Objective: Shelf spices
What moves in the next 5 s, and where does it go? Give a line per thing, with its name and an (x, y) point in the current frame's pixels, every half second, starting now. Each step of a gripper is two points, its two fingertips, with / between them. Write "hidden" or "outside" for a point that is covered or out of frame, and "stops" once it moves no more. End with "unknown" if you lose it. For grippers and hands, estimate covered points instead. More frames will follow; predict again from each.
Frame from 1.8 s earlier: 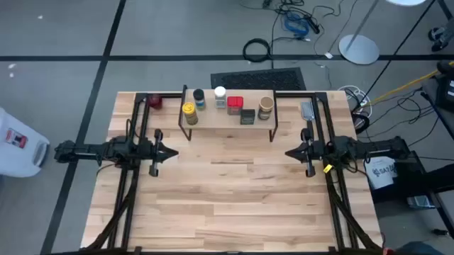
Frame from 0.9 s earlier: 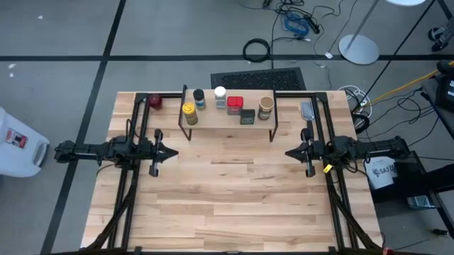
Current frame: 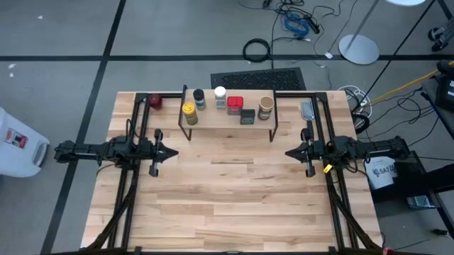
robot's left gripper: (179, 153)/(179, 154) (179, 153)/(179, 154) (179, 153)/(179, 154) (179, 153)/(179, 154) (179, 153)/(179, 154) (179, 153)/(179, 154) (179, 153)/(179, 154) (179, 153)/(179, 154) (179, 152)/(179, 153) (178, 150)/(178, 151) (171, 134)/(171, 136)
robot's right gripper: (285, 152)/(285, 152) (285, 152)/(285, 152) (285, 153)/(285, 153) (285, 152)/(285, 152) (285, 153)/(285, 153) (285, 152)/(285, 152) (285, 152)/(285, 152) (291, 146)/(291, 146) (294, 125)/(294, 125) (271, 137)/(271, 137) (264, 160)/(264, 160)

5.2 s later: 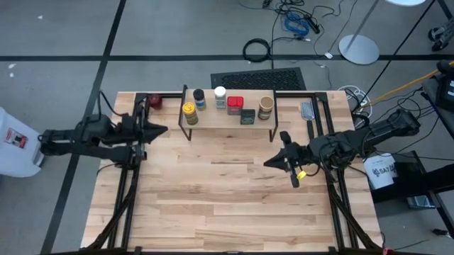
tan-lidded spice jar: (265, 108) (265, 108) (265, 108) (265, 108) (265, 108) (265, 108) (265, 108) (265, 108) (266, 108) (271, 109) (280, 131)
robot's left gripper: (172, 128)/(172, 129) (192, 126)/(193, 128) (189, 114)/(189, 116) (188, 114)/(191, 124) stops
robot's right gripper: (264, 163)/(264, 163) (262, 155)/(262, 155) (258, 144)/(258, 144) (267, 109)/(269, 106) (263, 108)/(271, 90) (262, 112)/(269, 94) (260, 112)/(266, 95) (263, 111)/(268, 97) (263, 112)/(268, 101) (268, 110)/(273, 98) (283, 136)/(286, 124)

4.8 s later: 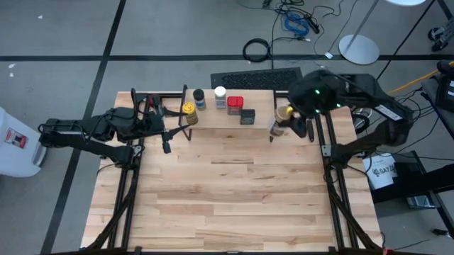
tan-lidded spice jar: (280, 121) (279, 147) (271, 160) (268, 163) stops
robot's left gripper: (188, 113)/(191, 124) (188, 113)/(191, 124) (188, 114)/(191, 124) (188, 114)/(191, 124) (189, 114)/(191, 124) (189, 114)/(191, 124) (188, 112)/(191, 122) (183, 107)/(187, 116) (185, 111)/(188, 120) (186, 93)/(192, 113) (187, 97)/(193, 115)
robot's right gripper: (279, 125)/(283, 113) (279, 152)/(282, 138) (264, 166)/(268, 155) (266, 166)/(271, 155) (265, 165)/(270, 154) (265, 166)/(270, 154) (261, 164)/(267, 150) (261, 161)/(267, 147) stops

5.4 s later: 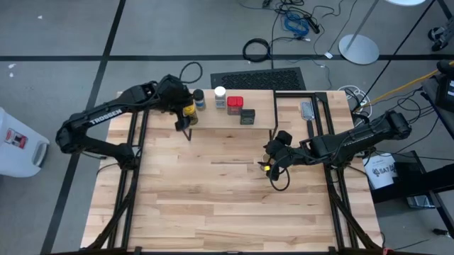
yellow-lidded spice jar: (190, 113) (191, 117) (192, 121) (194, 125) (214, 142) (232, 155) (245, 163) (250, 164) stops
robot's left gripper: (191, 102)/(195, 119) (190, 107)/(193, 119) (189, 108)/(191, 119) (194, 118)/(195, 128) (214, 132)/(213, 144) (240, 152)/(238, 164) (246, 155)/(246, 166) (252, 156)/(252, 167) stops
robot's right gripper: (259, 162)/(264, 147) (259, 162)/(264, 147) (258, 161)/(263, 147) (246, 160)/(250, 144) (247, 163)/(250, 147) (261, 167)/(263, 150) (267, 169)/(268, 153) (267, 169)/(268, 153) (267, 169)/(269, 153) (268, 169)/(271, 154) (267, 171)/(272, 157)

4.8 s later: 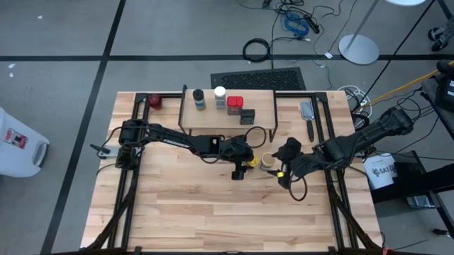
robot's right gripper: (268, 171)/(272, 156) (270, 173)/(275, 159) (272, 168)/(277, 154) (268, 166)/(274, 150) (265, 163)/(271, 147) (264, 166)/(268, 152) (269, 166)/(273, 156) (275, 175)/(279, 164) (276, 174)/(281, 162) (276, 175)/(281, 161) (272, 173)/(278, 157)

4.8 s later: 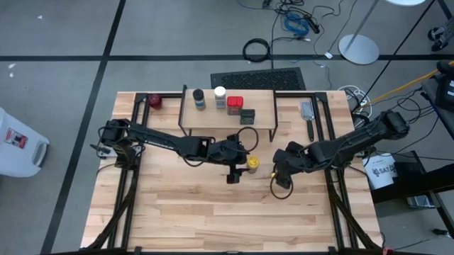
yellow-lidded spice jar: (253, 165) (253, 165) (253, 165) (253, 165) (253, 165) (256, 168) (260, 169) (262, 170) stops
robot's left gripper: (249, 154)/(250, 169) (251, 153)/(252, 168) (253, 153)/(254, 168) (254, 156)/(255, 170) (254, 157)/(255, 169) (260, 161)/(259, 173) (265, 162)/(263, 174) (268, 165)/(266, 176) (268, 162)/(265, 177) (264, 158)/(262, 174) (244, 137)/(242, 154)
robot's right gripper: (274, 174)/(280, 159) (269, 171)/(275, 155) (268, 171)/(274, 153) (268, 170)/(274, 153) (268, 170)/(274, 153) (267, 165)/(274, 147) stops

